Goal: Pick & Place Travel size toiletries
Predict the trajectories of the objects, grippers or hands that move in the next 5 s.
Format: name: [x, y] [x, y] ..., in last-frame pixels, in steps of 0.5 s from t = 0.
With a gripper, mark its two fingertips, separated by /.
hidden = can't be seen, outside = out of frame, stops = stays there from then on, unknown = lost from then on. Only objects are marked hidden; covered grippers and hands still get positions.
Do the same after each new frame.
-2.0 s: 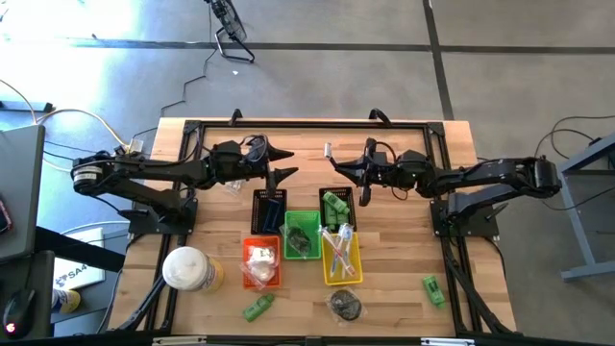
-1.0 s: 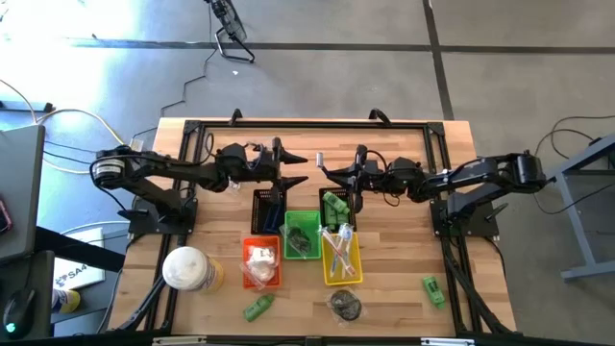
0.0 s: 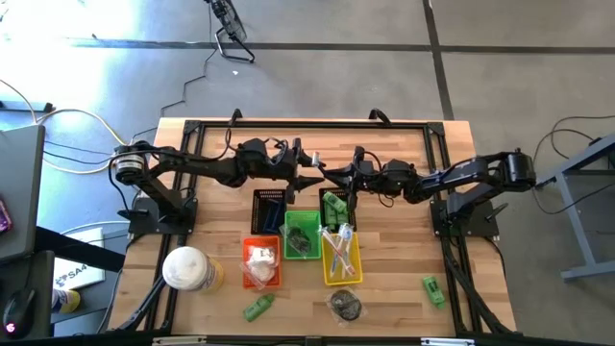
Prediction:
blue disposable razor: [320, 168] [320, 169] [320, 169] [320, 170] [318, 170] [308, 171] [286, 184] [276, 199] hidden hidden hidden
robot's left gripper: [326, 166]/[325, 179] [326, 169]/[325, 175] [326, 171]/[326, 173] [326, 172]/[326, 174] [326, 173]/[325, 176] [312, 174]/[312, 176] [285, 192]/[286, 193] [270, 208]/[271, 210] [268, 211]/[270, 213] stops
robot's right gripper: [325, 175]/[325, 173] [325, 175]/[325, 173] [325, 175]/[325, 174] [324, 177]/[326, 170] [333, 180]/[336, 163] [346, 171]/[352, 156] stops

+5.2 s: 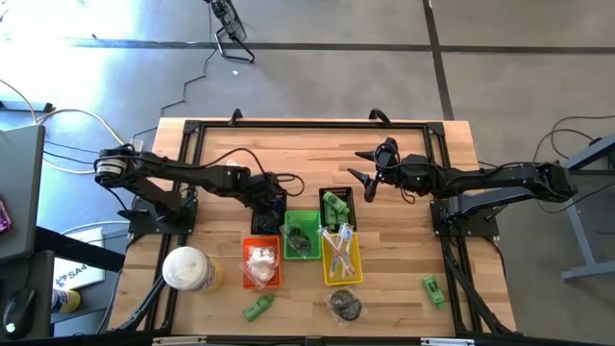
robot's left gripper: [273, 209]/[276, 215] [284, 201]/[284, 201] [293, 191]/[294, 191] [298, 189]/[298, 189] [275, 185]/[275, 185] [260, 182]/[262, 187] [228, 178]/[239, 188] [219, 172]/[232, 179] [221, 169]/[233, 175] [217, 174]/[230, 179] [223, 175]/[229, 178]
robot's right gripper: [348, 168]/[355, 154] [349, 179]/[355, 165] [353, 193]/[358, 180] [355, 194]/[358, 185] [355, 190]/[357, 186] stops

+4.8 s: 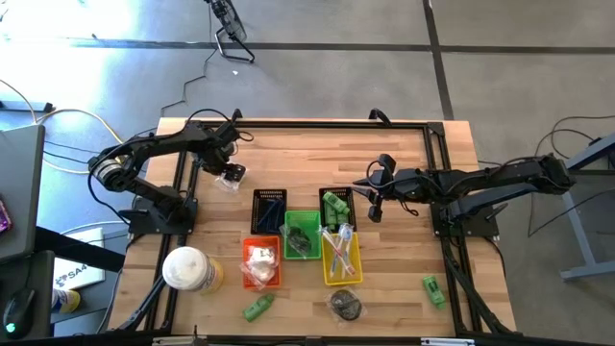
bag of cotton balls: [231, 177] [228, 176] [233, 175] [245, 181] [254, 203] [262, 236] [270, 268] [261, 267] [260, 270] [258, 274] [258, 275]
robot's left gripper: [221, 174]/[231, 178] [225, 176]/[226, 177] [229, 174]/[229, 174] [241, 178]/[242, 178] [252, 204]/[253, 204] [262, 246]/[262, 247] [264, 264]/[265, 264] [255, 262]/[255, 262] [257, 269]/[257, 269] [251, 270]/[257, 275] [251, 264]/[256, 269]

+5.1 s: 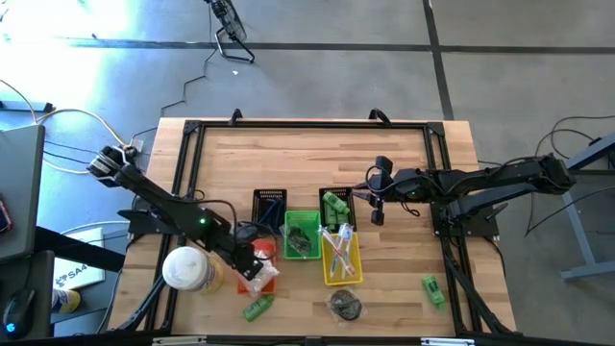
robot's left gripper: [249, 262]/[254, 267] [264, 230]/[269, 237] [290, 224]/[292, 234] [306, 230]/[308, 238] [319, 206]/[320, 207] [309, 191]/[309, 191] [306, 192]/[306, 192] [306, 188]/[306, 188] [298, 183]/[298, 183] [274, 183]/[274, 183] [265, 185]/[265, 185]
robot's right gripper: [351, 193]/[352, 189] [351, 193]/[352, 189] [351, 197]/[352, 193] [352, 198]/[352, 194] [356, 206]/[357, 202] [359, 214]/[359, 214] [364, 223]/[364, 223] [364, 223]/[364, 223] [365, 219]/[365, 219] [364, 214]/[364, 214] [361, 211]/[361, 211]

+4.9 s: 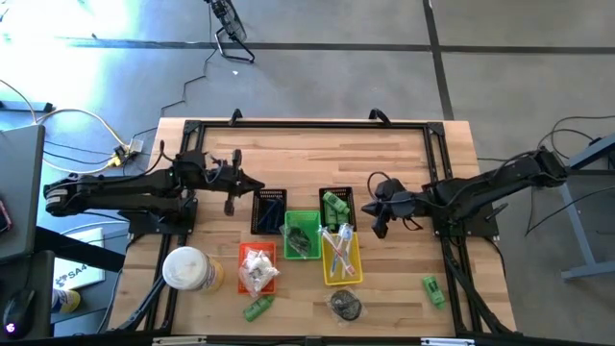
robot's right gripper: [362, 209]/[362, 209] [355, 206]/[355, 206] [386, 235]/[386, 235] [413, 257]/[413, 257] [431, 286]/[434, 286] [427, 292]/[442, 289] [426, 291]/[441, 287] [407, 291]/[421, 285] [410, 284]/[424, 277] [426, 293]/[441, 288] [428, 291]/[442, 287]

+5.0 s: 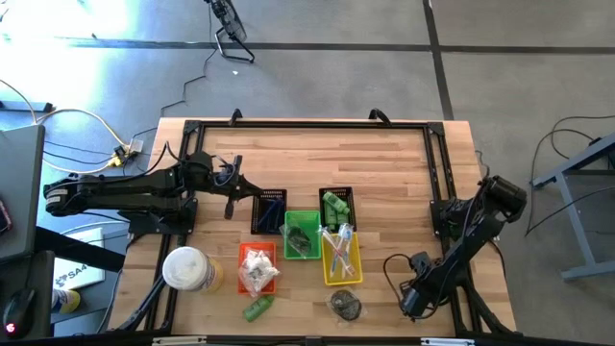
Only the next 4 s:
small green bottle: hidden hidden hidden hidden [382, 258] [361, 236] [334, 210] [330, 206] [330, 206]
robot's right gripper: [428, 291]/[442, 287] [417, 292]/[428, 288] [408, 291]/[418, 288] [407, 289]/[417, 285] [387, 265]/[395, 262] [359, 233]/[367, 228] [329, 204]/[335, 198] stops

